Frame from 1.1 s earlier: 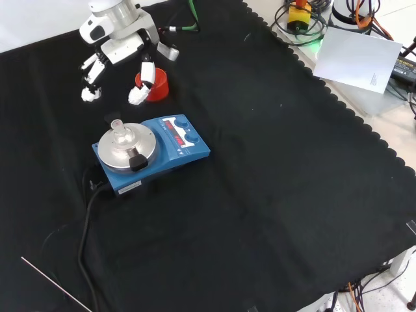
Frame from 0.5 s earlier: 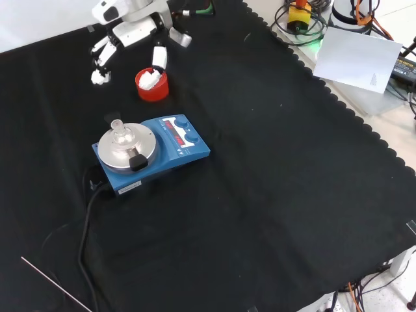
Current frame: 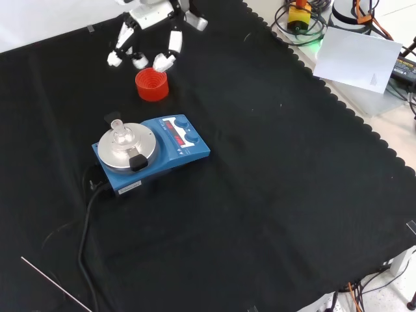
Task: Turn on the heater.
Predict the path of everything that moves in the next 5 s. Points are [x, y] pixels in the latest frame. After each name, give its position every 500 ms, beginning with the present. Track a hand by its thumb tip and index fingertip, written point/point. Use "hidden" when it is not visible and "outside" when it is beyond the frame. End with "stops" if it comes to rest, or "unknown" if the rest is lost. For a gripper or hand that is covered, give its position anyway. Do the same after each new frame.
white robot hand: [159, 66]/[112, 61] [172, 61]/[132, 62] [186, 58]/[151, 67] [202, 67]/[168, 84] [207, 78]/[176, 100] [211, 87]/[180, 110] [212, 95]/[182, 120] [213, 100]/[185, 126] [214, 102]/[187, 129] stops

